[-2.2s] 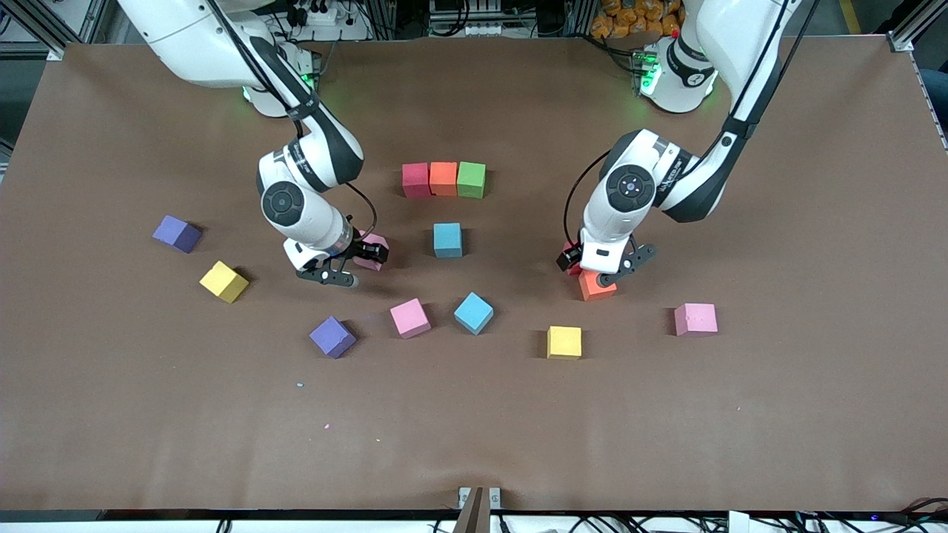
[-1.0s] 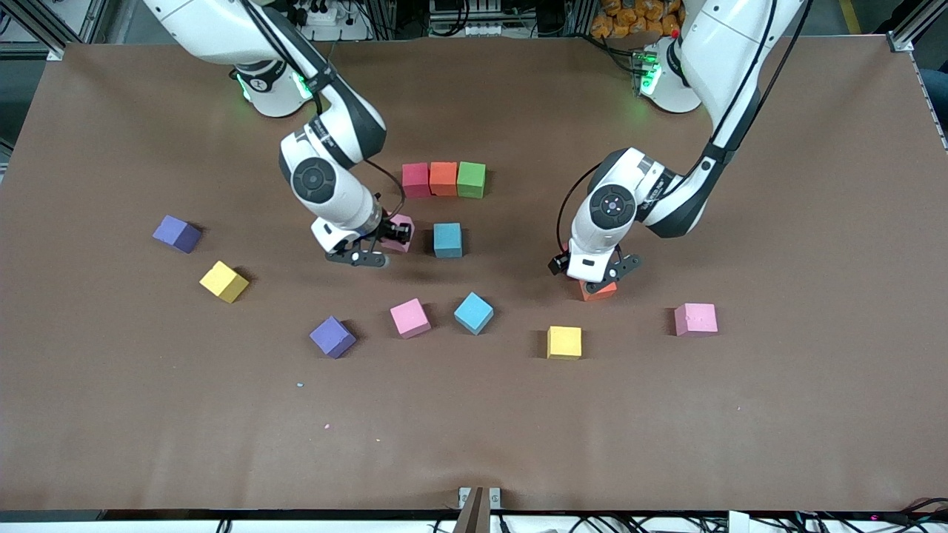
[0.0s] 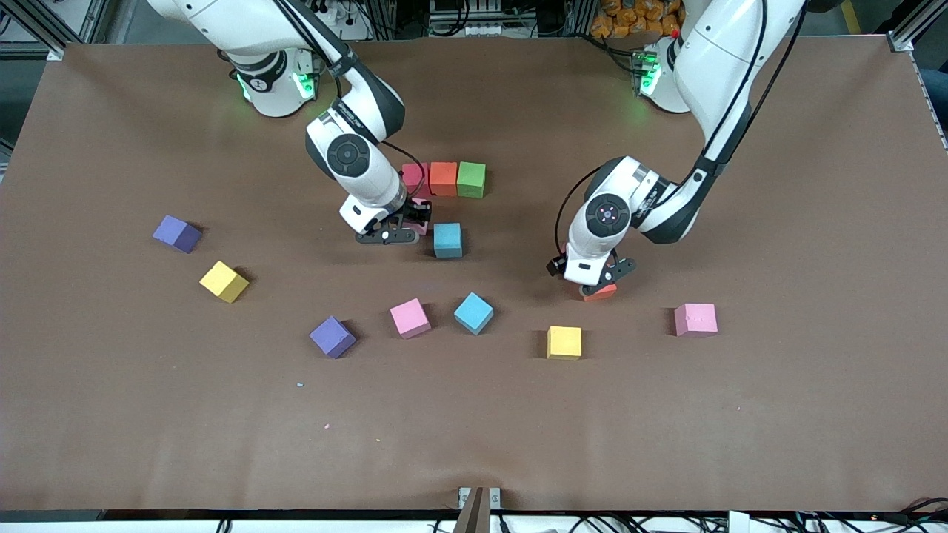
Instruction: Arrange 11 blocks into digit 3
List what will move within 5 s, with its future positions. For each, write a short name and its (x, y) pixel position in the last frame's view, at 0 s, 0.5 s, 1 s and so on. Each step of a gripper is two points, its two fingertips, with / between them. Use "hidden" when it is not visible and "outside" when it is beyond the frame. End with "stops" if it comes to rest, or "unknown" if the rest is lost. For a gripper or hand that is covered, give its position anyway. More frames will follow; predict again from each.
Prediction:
crimson block: (578, 258) (578, 258) (578, 258) (578, 258) (578, 258) (578, 258) (578, 258) (579, 259) (588, 264) (598, 272) (609, 278)
robot's left gripper: (559, 269)/(590, 250) (559, 270)/(589, 251) (558, 270)/(589, 251) (558, 270)/(589, 252) (558, 275)/(589, 256) (560, 272)/(592, 252) (559, 265)/(587, 249) (564, 267)/(584, 255) (579, 270)/(599, 255) (592, 278)/(608, 259) (606, 290)/(615, 266)
robot's right gripper: (401, 223)/(421, 222) (399, 221)/(419, 221) (400, 219)/(420, 217) (402, 217)/(422, 216) (402, 217)/(422, 216) (402, 217)/(422, 215) (404, 215)/(423, 213) (404, 215)/(423, 213) (402, 214)/(424, 212) (393, 214)/(428, 212) (377, 236)/(414, 236)

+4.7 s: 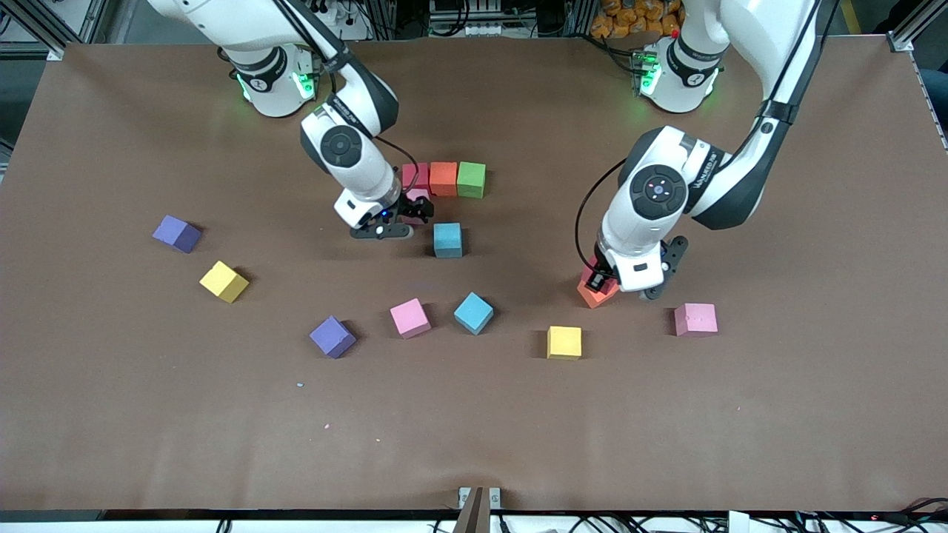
teal block: (447, 240) (447, 240) (447, 240) (447, 240) (447, 240) (447, 240) (447, 240) (448, 240) (446, 243) (435, 250) (413, 253)
crimson block: (601, 275) (612, 279) (618, 285) (636, 298) (647, 304) (656, 308) (656, 306) (653, 303) (649, 302) stops
robot's left gripper: (594, 283)/(607, 261) (611, 295)/(617, 270) (614, 301)/(618, 275) (637, 317)/(639, 289) (647, 322)/(648, 294) (660, 324)/(659, 297) (658, 320)/(658, 292) (655, 318)/(655, 292) (652, 317)/(653, 291) (646, 315)/(647, 289) (644, 314)/(645, 289)
robot's right gripper: (389, 221)/(425, 219) (361, 248)/(398, 251) (318, 280)/(356, 286) (322, 295)/(359, 302) (394, 259)/(433, 260) (421, 240)/(459, 237) (427, 237)/(465, 232) (429, 238)/(465, 233) (435, 240)/(461, 236) (431, 248)/(451, 245) (398, 251)/(420, 249)

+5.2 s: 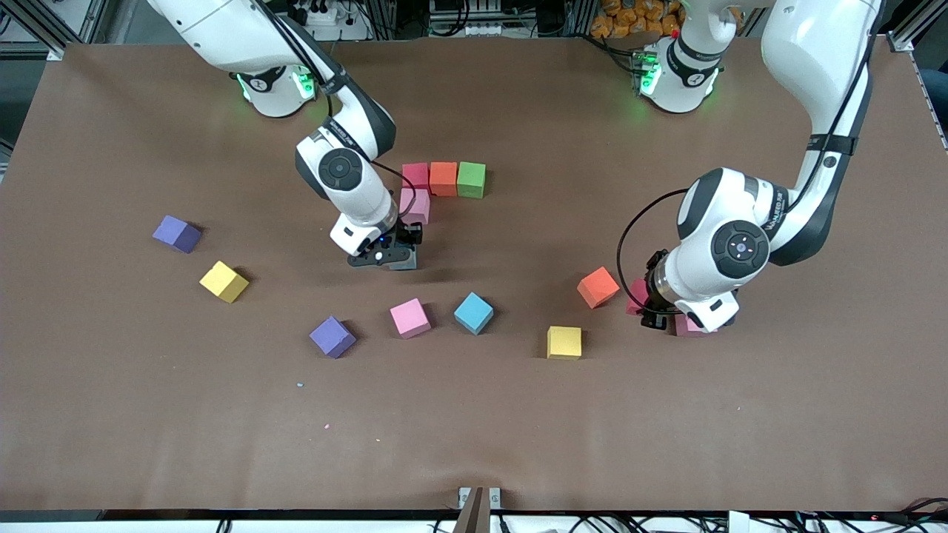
teal block: (403, 253) (405, 248) (409, 243) (412, 239) (412, 236) stops
crimson block: (641, 299) (644, 301) (645, 301) (651, 302) (649, 301) (631, 297) (604, 294) (587, 291) (581, 291) (576, 291) (566, 288)
robot's left gripper: (642, 313)/(644, 288) (646, 316)/(647, 290) (645, 315)/(647, 290) (656, 318)/(659, 293) (650, 316)/(655, 292) (632, 313)/(636, 289) (599, 309)/(604, 285) (579, 301)/(584, 277) (578, 305)/(581, 281) (574, 306)/(578, 282) (562, 305)/(566, 281)
robot's right gripper: (391, 250)/(412, 248) (393, 245)/(413, 242) (395, 241)/(416, 238) (400, 237)/(420, 233) (399, 235)/(419, 231) (400, 233)/(420, 229) (402, 230)/(422, 227) (405, 228)/(425, 224) (396, 227)/(431, 222) stops

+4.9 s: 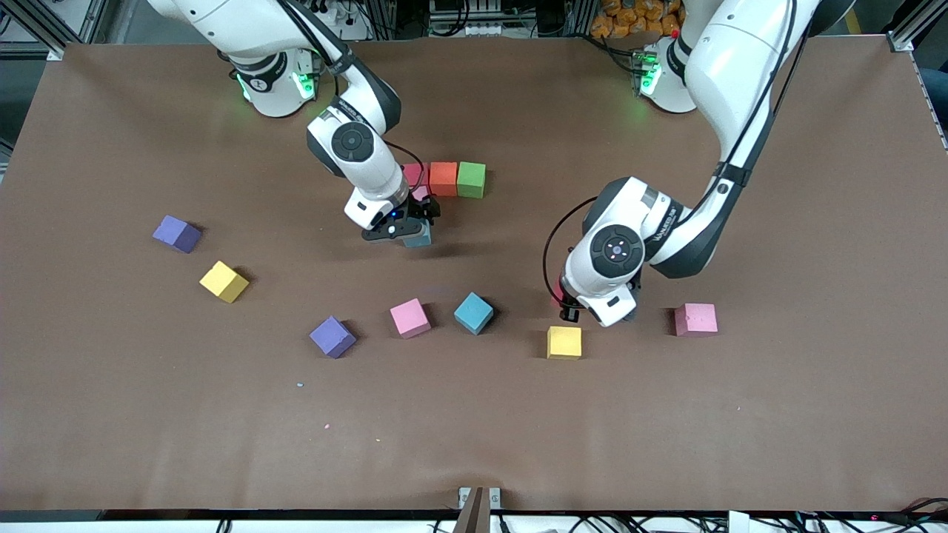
crimson block: (569, 289) (555, 286) (551, 286) (548, 284) (547, 284) (547, 284) (545, 284) (543, 284) (540, 283) (537, 283) (522, 279)
robot's left gripper: (565, 306)/(568, 281) (549, 302)/(552, 278) (546, 302)/(547, 278) (543, 300)/(544, 276) (542, 300)/(543, 276) (542, 300)/(543, 276) (540, 299)/(540, 275) (538, 299)/(538, 275) (536, 299)/(536, 274) (533, 297)/(533, 273) (521, 294)/(521, 270)
robot's right gripper: (394, 228)/(430, 222) (396, 223)/(432, 216) (395, 219)/(431, 213) (394, 220)/(429, 214) (392, 222)/(427, 216) (389, 225)/(425, 219) (393, 229)/(429, 226) (388, 236)/(424, 233) (383, 242)/(420, 240) (389, 243)/(426, 244) (342, 258)/(383, 262)

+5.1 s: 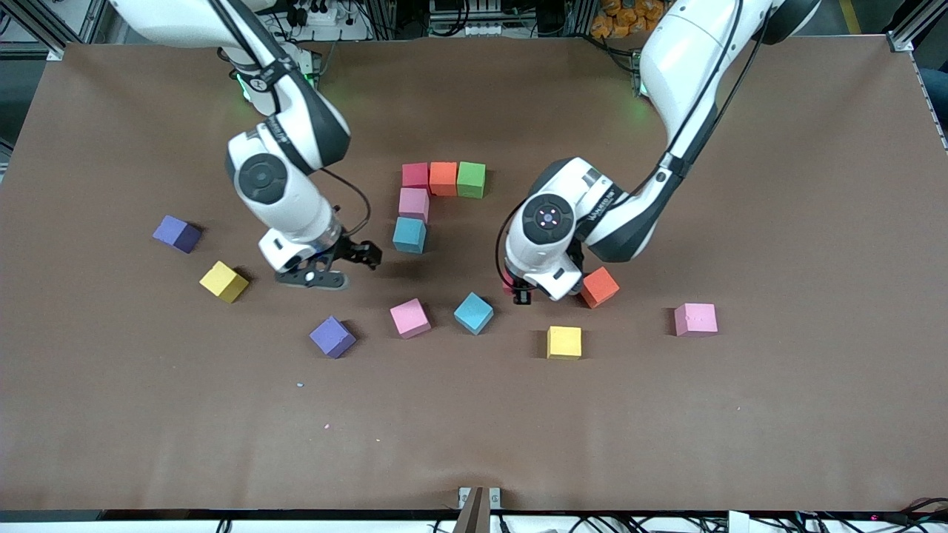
crimson block: (518, 278) (481, 269) (458, 256) (446, 248) (440, 242) stops
robot's left gripper: (516, 292)/(515, 268) (479, 277)/(478, 254) (454, 263)/(454, 241) (444, 258)/(445, 238) (436, 252)/(437, 232) (435, 253)/(436, 232) (430, 254)/(432, 220) (434, 260)/(434, 223) (482, 298)/(476, 258) (571, 329)/(565, 288) (601, 314)/(593, 274)
robot's right gripper: (331, 263)/(372, 266) (291, 273)/(333, 275) (283, 278)/(325, 279) (298, 299)/(338, 301) (307, 307)/(347, 308) (308, 321)/(347, 324) (327, 322)/(365, 326) (358, 309)/(396, 314) (380, 307)/(420, 304) (391, 314)/(430, 305) (401, 317)/(438, 304)

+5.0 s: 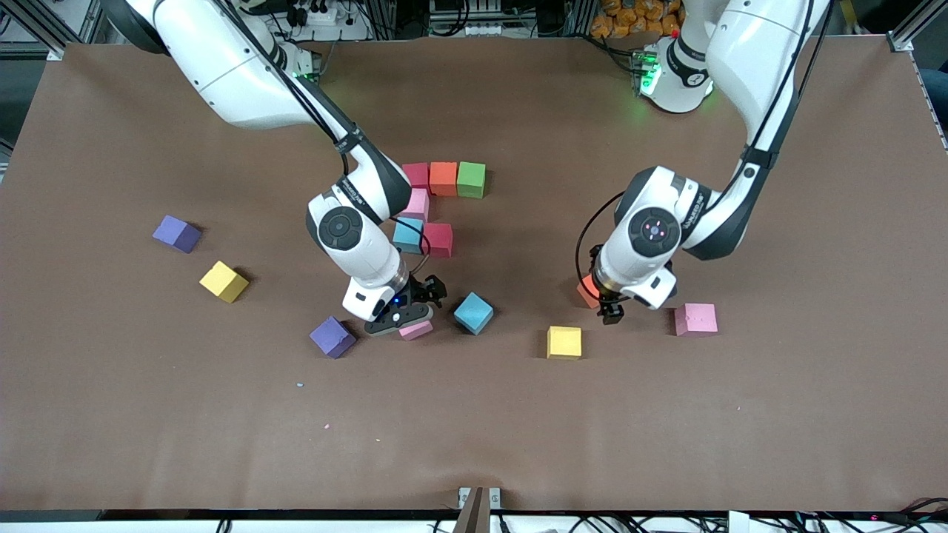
orange block: (597, 289) (595, 290) (595, 290) (595, 290) (595, 292) (594, 293) (581, 288) (545, 275) (505, 259) (485, 254) (476, 249)
pink block: (412, 320) (413, 321) (413, 321) (413, 321) (413, 321) (410, 324) (393, 306) (392, 287) (394, 279) (396, 276) (404, 268)
robot's left gripper: (602, 314)/(593, 274) (610, 301)/(592, 265) (609, 300)/(589, 266) (611, 300)/(591, 270) (609, 299)/(595, 279) (607, 300)/(594, 280) (593, 297)/(583, 276) (556, 286)/(551, 264) (508, 269)/(508, 248) (489, 264)/(491, 244) (480, 260)/(482, 239)
robot's right gripper: (401, 317)/(438, 304) (397, 327)/(435, 312) (388, 334)/(425, 315) (393, 330)/(429, 312) (399, 329)/(426, 315) (399, 331)/(420, 321) (376, 312)/(398, 304) (375, 289)/(397, 285) (379, 280)/(401, 279) (383, 277)/(404, 277) (390, 268)/(411, 268)

